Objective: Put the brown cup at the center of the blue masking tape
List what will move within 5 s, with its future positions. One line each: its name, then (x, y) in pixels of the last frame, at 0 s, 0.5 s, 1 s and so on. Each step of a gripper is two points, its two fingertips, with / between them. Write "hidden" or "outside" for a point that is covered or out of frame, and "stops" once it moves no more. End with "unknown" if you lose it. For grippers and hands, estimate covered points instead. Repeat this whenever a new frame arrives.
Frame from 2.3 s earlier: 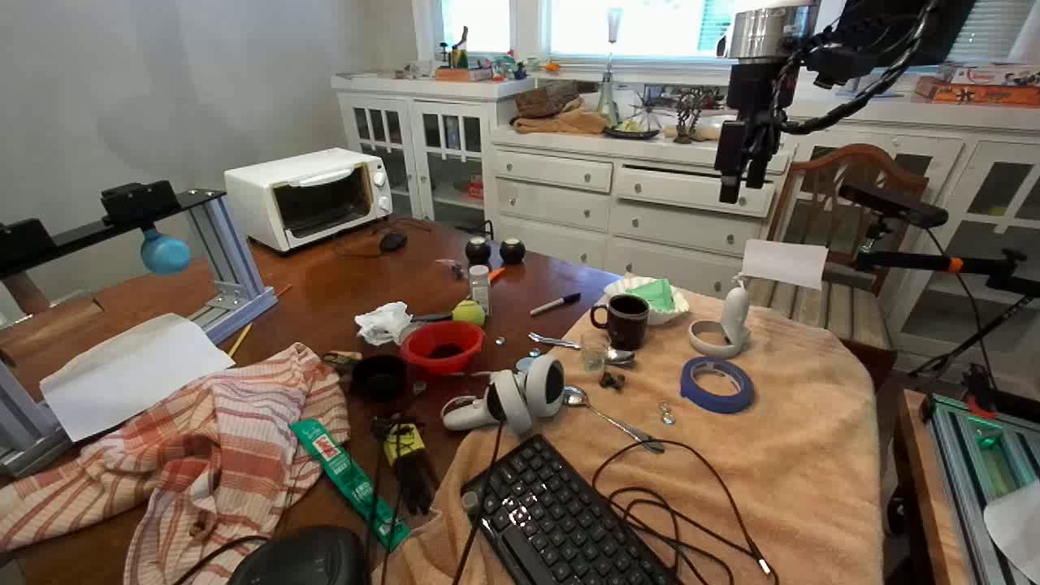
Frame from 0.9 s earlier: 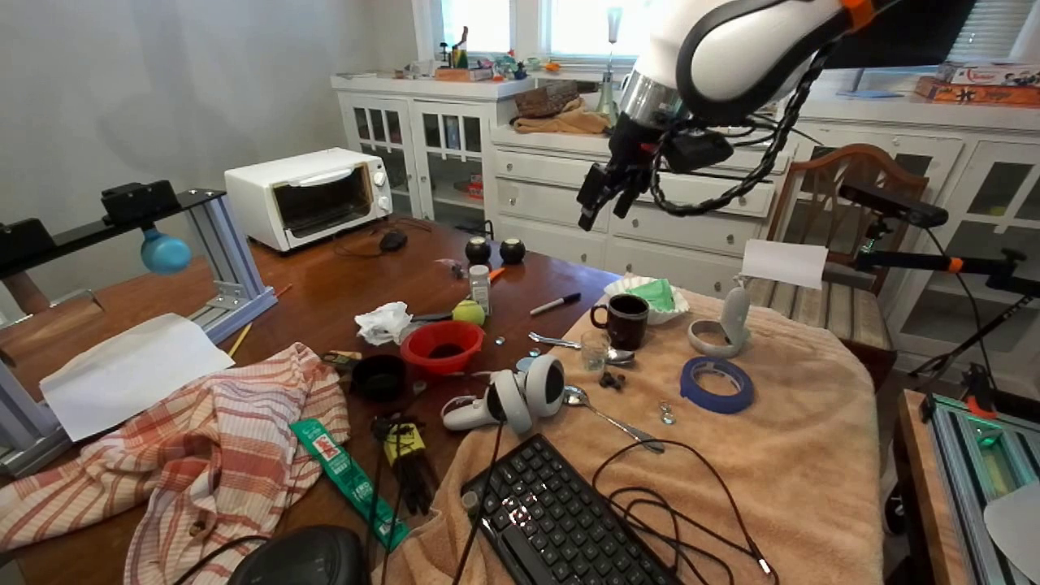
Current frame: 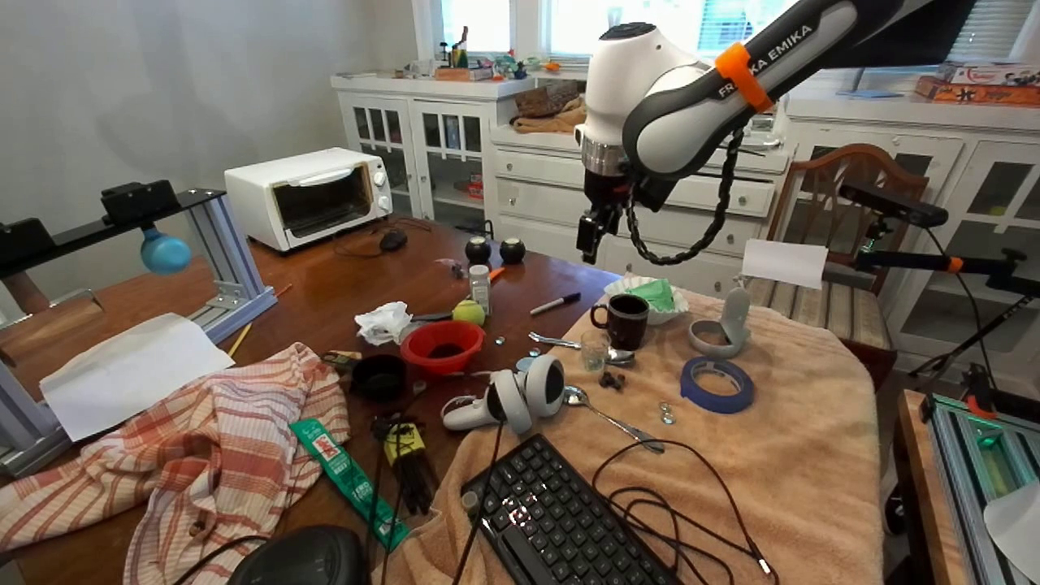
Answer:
brown cup: (624, 322) (624, 322) (624, 322) (624, 322) (624, 322) (624, 322) (624, 322) (624, 322) (624, 321) (626, 300) (640, 280)
gripper: (610, 234)/(590, 261) (623, 247)/(616, 275) (625, 251)/(619, 278) (622, 273)/(617, 301) (609, 282)/(605, 309) (604, 292)/(602, 316) (601, 300)/(601, 317) (600, 304)/(601, 316) (600, 308)/(601, 313) (601, 289)/(602, 294) (612, 274)/(616, 278)

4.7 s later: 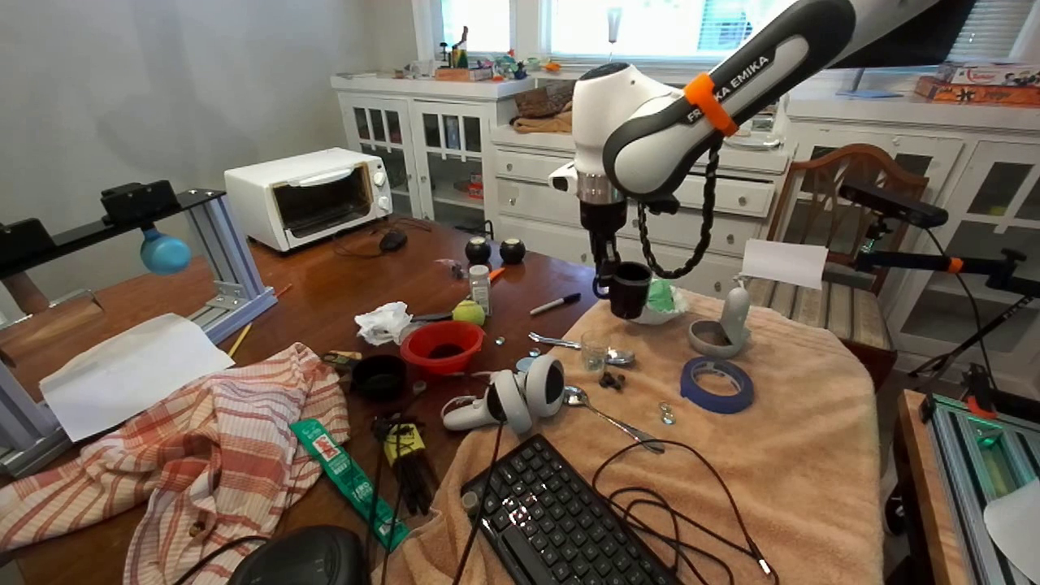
brown cup: (627, 289) (647, 276) (677, 271) (690, 281) (692, 286) (701, 306) (710, 326) (715, 342) (712, 348) stops
gripper: (602, 280)/(604, 285) (622, 271)/(627, 275) (661, 267)/(670, 270) (675, 277)/(685, 280) (670, 283)/(680, 286) (677, 316)/(688, 318) (698, 324)/(709, 327) (709, 343)/(720, 346) (704, 352)/(714, 354) stops

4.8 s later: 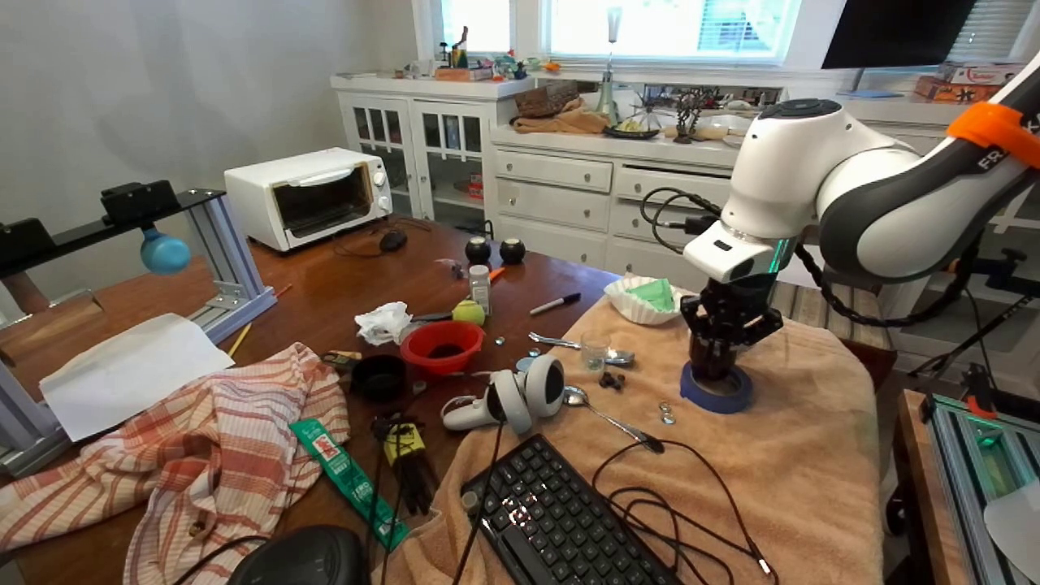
gripper: (708, 356)/(719, 358) (707, 359)/(718, 361) (711, 362)/(722, 363) (719, 370)/(730, 371) (714, 369)/(725, 369) (716, 372)/(727, 372) (718, 378)/(729, 378) (711, 377)/(722, 377) (709, 375)/(727, 374) (710, 366)/(762, 358) (746, 337)/(820, 332)

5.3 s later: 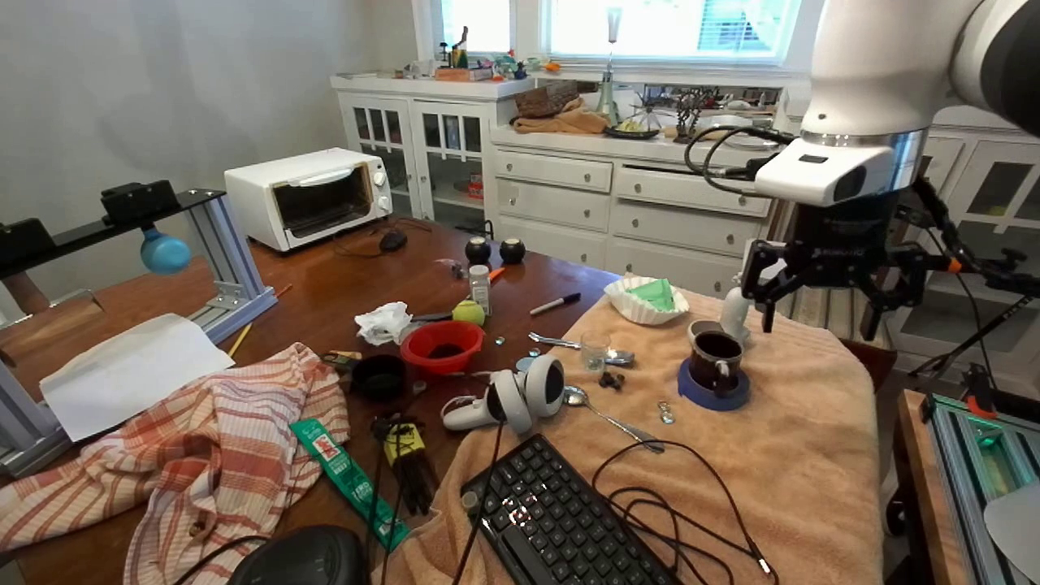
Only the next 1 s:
gripper: (769, 330)/(860, 336) (775, 305)/(877, 330) (775, 303)/(877, 330)

